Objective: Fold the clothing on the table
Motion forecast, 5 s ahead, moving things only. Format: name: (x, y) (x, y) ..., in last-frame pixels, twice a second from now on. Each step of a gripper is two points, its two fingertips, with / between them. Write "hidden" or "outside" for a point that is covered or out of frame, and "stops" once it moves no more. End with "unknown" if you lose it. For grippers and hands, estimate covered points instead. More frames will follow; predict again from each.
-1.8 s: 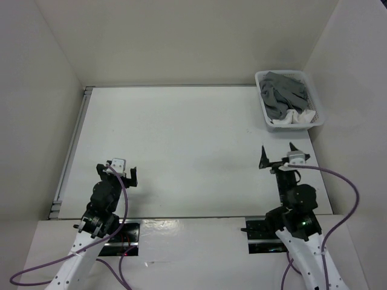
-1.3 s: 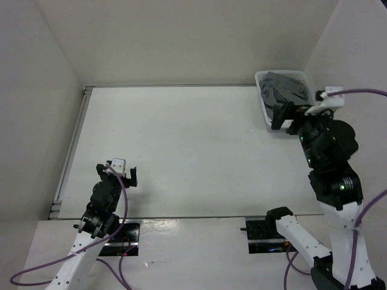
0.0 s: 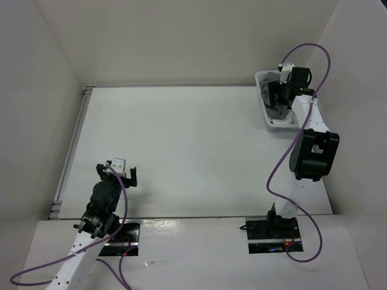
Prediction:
grey pleated skirt: (282, 95) (282, 93) (276, 93) (220, 156) (198, 175) stops
robot's left gripper: (114, 163)/(135, 166) (114, 163)/(135, 166) (114, 163)/(135, 166) (114, 163)/(135, 166) (114, 163)/(135, 166) (114, 163)/(135, 166) (114, 163)/(135, 166) (103, 147)/(127, 152) (59, 125)/(91, 125) (78, 135)/(106, 139) (89, 133)/(114, 136)
robot's right gripper: (272, 101)/(291, 98) (275, 101)/(275, 101) (281, 56)/(281, 56) (215, 116)/(233, 102) (219, 133)/(235, 118) (232, 146)/(248, 129) (236, 151)/(253, 138) (237, 151)/(254, 137) (237, 149)/(254, 134) (204, 164)/(213, 147) (194, 168)/(200, 150)

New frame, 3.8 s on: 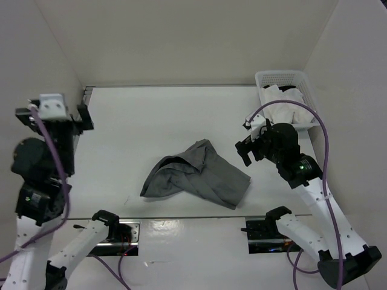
grey pleated skirt: (198, 175) (198, 175) (198, 175) (198, 175) (198, 170) (197, 158) (203, 151) (204, 150) (204, 150) (204, 148) (192, 142)
robot's left gripper: (48, 100)/(84, 99) (73, 142)/(102, 144) (83, 135)/(109, 138) (97, 132)/(121, 134) (105, 140)/(127, 143) (123, 142)/(139, 148) (144, 152)/(156, 163) (149, 156)/(158, 171) (153, 156)/(160, 171) (157, 161)/(157, 161) (149, 125)/(149, 125)
robot's right gripper: (238, 150)/(256, 136) (216, 147)/(230, 131) (199, 164)/(207, 146) (189, 175)/(193, 157) (197, 166)/(198, 163) (190, 135)/(190, 135) (199, 128)/(199, 128) (200, 128)/(200, 128) (199, 128)/(199, 128) (201, 127)/(201, 127) (207, 118)/(218, 107)

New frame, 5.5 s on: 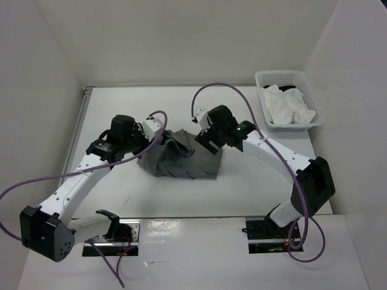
grey pleated skirt: (181, 156) (179, 158) (178, 158) (178, 158) (180, 152) (173, 139) (171, 140) (171, 149) (172, 158) (173, 156) (174, 155)
robot's left gripper: (148, 145)/(148, 145) (141, 146)/(141, 146) (138, 146)/(138, 146) (139, 146)/(139, 146) (139, 145)/(139, 145) (133, 116)/(133, 116) (125, 151)/(125, 151) (149, 146)/(149, 146) (144, 120)/(145, 120) (114, 107)/(134, 113) (146, 132)/(162, 140)
robot's right gripper: (209, 146)/(221, 130) (190, 162)/(197, 144) (181, 160)/(187, 143) (181, 145)/(183, 139) (188, 133)/(188, 133) (210, 103)/(210, 103) (228, 131)/(228, 131) (215, 133)/(215, 133) (201, 123)/(203, 122) (217, 109)/(232, 101) (224, 136)/(239, 125)

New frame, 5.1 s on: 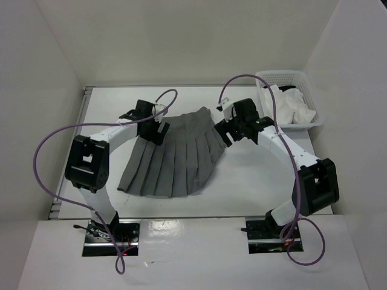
robot's right gripper: (224, 140)/(238, 129) (218, 160)/(228, 149) (209, 162)/(217, 152) (202, 169)/(205, 163) (210, 138)/(210, 138) (207, 149)/(218, 130) (216, 161)/(227, 146) (209, 171)/(218, 160) (217, 161)/(217, 161) (224, 141)/(236, 123) (226, 148)/(237, 130)

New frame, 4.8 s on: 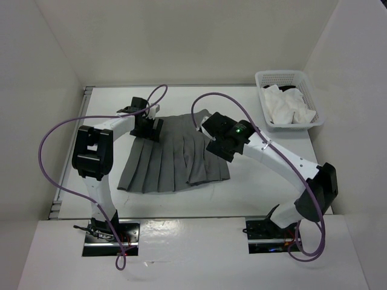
robot's left gripper: (142, 137)/(158, 141) (137, 136)/(153, 141) (141, 140)/(158, 146) (142, 144)/(158, 150) (142, 144)/(158, 149) (139, 141)/(155, 145) (118, 124)/(135, 124) (126, 123)/(140, 122) (131, 118)/(143, 118) (141, 121)/(148, 121) (146, 122)/(146, 122)
robot's right gripper: (232, 152)/(243, 133) (211, 153)/(222, 137) (197, 168)/(205, 153) (185, 189)/(186, 173) (206, 180)/(211, 167) (214, 158)/(222, 141) (210, 142)/(223, 129) (209, 125)/(221, 115) (210, 126)/(221, 118) (210, 125)/(220, 117) (207, 121)/(217, 114)

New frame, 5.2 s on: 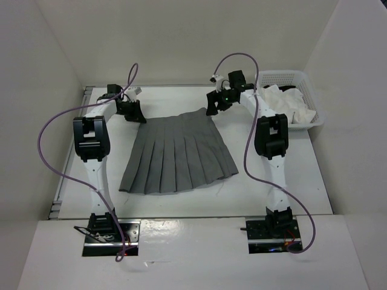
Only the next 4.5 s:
grey pleated skirt: (178, 155) (181, 157) (182, 158) (182, 158) (182, 158) (182, 158) (184, 151) (187, 136) (187, 144) (186, 149)
robot's left gripper: (146, 122)/(146, 122) (151, 123)/(151, 123) (151, 123)/(151, 123) (151, 123)/(151, 123) (151, 124)/(152, 124) (152, 125)/(152, 125) (152, 116)/(152, 116) (152, 109)/(152, 109) (151, 116)/(151, 116) (150, 119)/(150, 119)
robot's right gripper: (207, 114)/(217, 109) (207, 109)/(215, 106) (207, 115)/(215, 113) (209, 116)/(214, 115) (208, 116)/(212, 115) (209, 118)/(209, 118) (212, 110)/(213, 110) (213, 90)/(214, 90) (216, 103)/(217, 103) (216, 117)/(217, 116)

